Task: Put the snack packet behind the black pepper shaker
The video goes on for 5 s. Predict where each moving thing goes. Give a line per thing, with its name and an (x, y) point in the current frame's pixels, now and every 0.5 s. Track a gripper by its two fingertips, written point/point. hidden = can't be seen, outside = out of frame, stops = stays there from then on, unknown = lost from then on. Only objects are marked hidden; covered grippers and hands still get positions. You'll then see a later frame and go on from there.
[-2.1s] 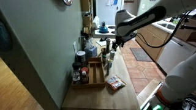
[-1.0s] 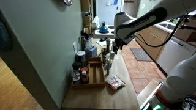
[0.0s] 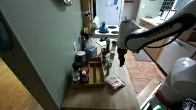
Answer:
orange and silver snack packet: (116, 83) (116, 83) (116, 83) (116, 83) (116, 83) (116, 83) (116, 83) (117, 84) (118, 84) (120, 86) (118, 89)
gripper: (119, 59)/(121, 66) (119, 60)/(121, 67) (116, 65)/(120, 72) (114, 72)/(122, 77) (112, 76)/(120, 81) (109, 78)/(116, 83) (108, 79)/(116, 84) (109, 80)/(114, 84) (111, 81)/(111, 82) (112, 83)/(112, 83) (113, 85)/(113, 85)

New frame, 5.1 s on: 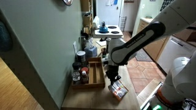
orange and silver snack packet: (118, 90) (113, 94) (112, 95) (111, 96) (111, 92) (112, 80) (111, 63) (110, 50) (106, 47) (104, 43) (105, 39)
gripper: (112, 84)/(112, 84) (109, 86)/(109, 86) (108, 89)/(108, 89) (108, 89)/(108, 89) (107, 88)/(108, 88) (111, 74)/(111, 74) (111, 55)/(111, 55) (110, 43)/(110, 43) (108, 43)/(108, 43) (105, 38)/(105, 38) (108, 35)/(108, 35)

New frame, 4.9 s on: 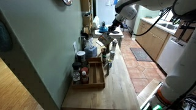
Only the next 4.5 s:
orange and silver snack packet: (106, 39) (104, 38) (101, 38) (98, 40) (98, 42) (99, 45) (100, 49) stops
gripper: (108, 35)/(108, 35) (107, 34)/(107, 34) (104, 34)/(104, 34) (102, 36)/(102, 36) (101, 39)/(101, 39) (101, 40)/(99, 40) (103, 36)/(97, 35) (105, 34)/(98, 33) (111, 35)/(105, 37) (117, 39)/(114, 43)

